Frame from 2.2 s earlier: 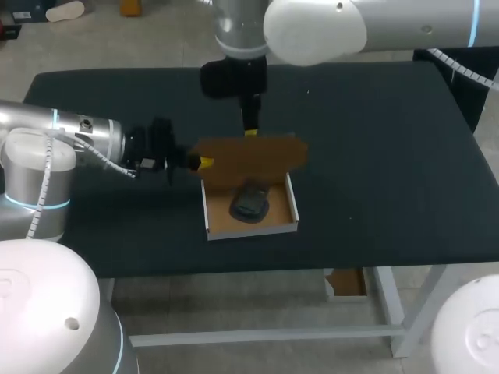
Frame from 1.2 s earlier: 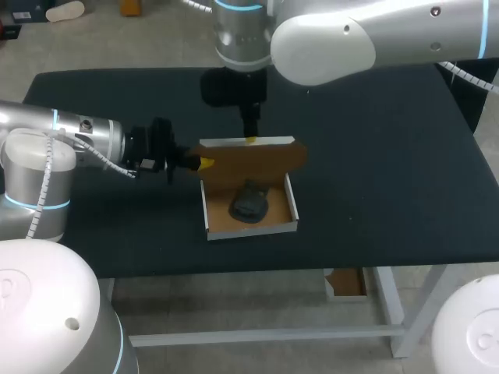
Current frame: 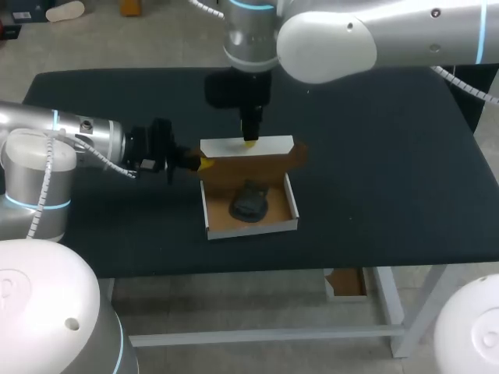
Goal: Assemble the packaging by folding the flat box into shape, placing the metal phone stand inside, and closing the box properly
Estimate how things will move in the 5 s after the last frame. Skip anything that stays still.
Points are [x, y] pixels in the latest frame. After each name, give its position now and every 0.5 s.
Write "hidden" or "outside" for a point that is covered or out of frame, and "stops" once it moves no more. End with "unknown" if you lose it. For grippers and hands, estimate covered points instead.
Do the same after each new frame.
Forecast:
robot's right gripper: [248, 133] [248, 135] [247, 135] [244, 128] [254, 106] [255, 107] [275, 102] [280, 104] [282, 106] stops

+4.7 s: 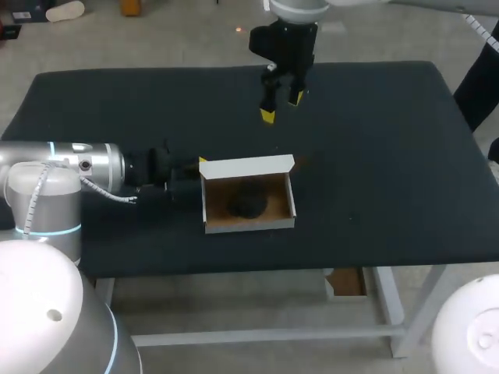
robot's left gripper: [206, 167] [204, 169] [206, 175] [206, 178] [206, 179] [207, 184] [207, 186] [207, 187] [208, 187] [207, 188] [203, 188]
robot's right gripper: [284, 107] [289, 113] [293, 117] [294, 120] [297, 143] [295, 157] [295, 171] [295, 175] [296, 179] stops

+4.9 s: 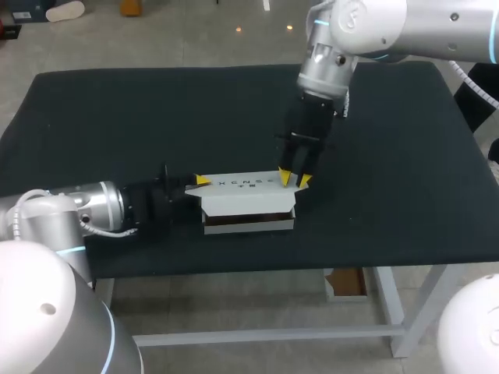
robot's left gripper: [205, 188] [194, 191] [175, 190] [150, 173] [154, 169] [167, 151] [174, 144] [176, 138] [187, 136] [200, 148] [200, 163]

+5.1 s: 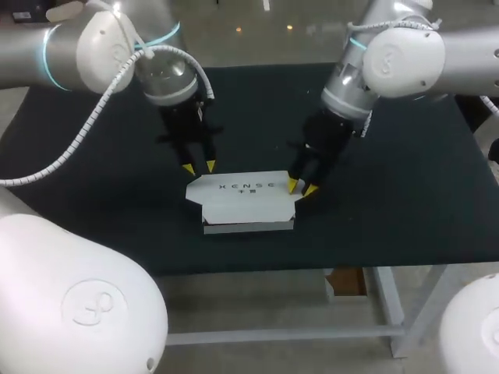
robot's left gripper: [200, 165] [203, 176] [201, 182] [201, 185] [202, 188] [201, 191] [200, 194] stops

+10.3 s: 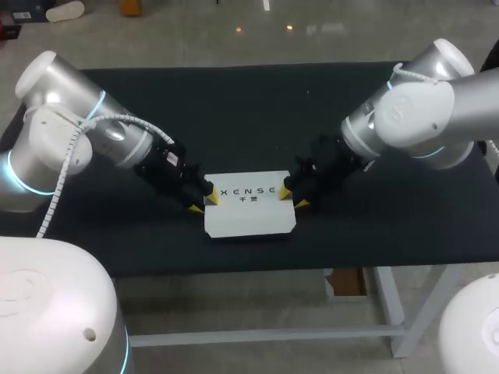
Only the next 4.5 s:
white cardboard box: [249, 204] [250, 203] [250, 202] [250, 199] [249, 197] [248, 195] [248, 192] [247, 191] [246, 190] [248, 194]
robot's left gripper: [207, 202] [207, 201] [207, 199] [206, 197] [205, 195] [205, 192] [204, 189] [203, 186] [203, 186] [205, 190]
robot's right gripper: [291, 199] [292, 198] [292, 195] [292, 192] [291, 190] [291, 187] [289, 185] [289, 183] [289, 183] [289, 187]

